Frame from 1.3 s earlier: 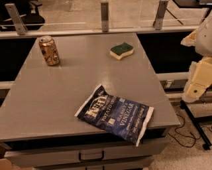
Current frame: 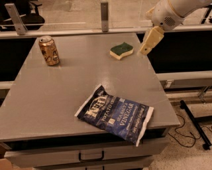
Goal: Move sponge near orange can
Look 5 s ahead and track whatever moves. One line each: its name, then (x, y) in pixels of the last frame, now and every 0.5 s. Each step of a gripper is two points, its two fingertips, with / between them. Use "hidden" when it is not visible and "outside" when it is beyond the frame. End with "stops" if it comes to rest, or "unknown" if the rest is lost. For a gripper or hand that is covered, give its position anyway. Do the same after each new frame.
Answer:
green and yellow sponge: (122, 51) (122, 51) (122, 51) (122, 51) (121, 50) (121, 50) (119, 47) (117, 42) (116, 40) (101, 45) (88, 51)
robot gripper: (140, 55)/(146, 14) (140, 56)/(147, 15) (132, 56)/(143, 21) (124, 57)/(137, 30) (121, 57)/(130, 36) (119, 57)/(122, 43) (117, 55)/(118, 43) (115, 51)/(115, 38) (114, 49)/(114, 37) (100, 54)/(99, 41) (88, 60)/(86, 47)

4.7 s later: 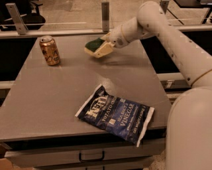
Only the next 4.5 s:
green and yellow sponge: (96, 46) (85, 52) (74, 57) (68, 58) (67, 59) (67, 61) stops
robot gripper: (95, 56)/(94, 43) (85, 62)/(83, 49) (75, 66)/(72, 53) (69, 67)/(66, 55) (68, 68)/(66, 56) (68, 69)/(68, 51) (68, 68)/(74, 37) (85, 54)/(96, 23) (103, 40)/(119, 9) (123, 28)/(138, 0)

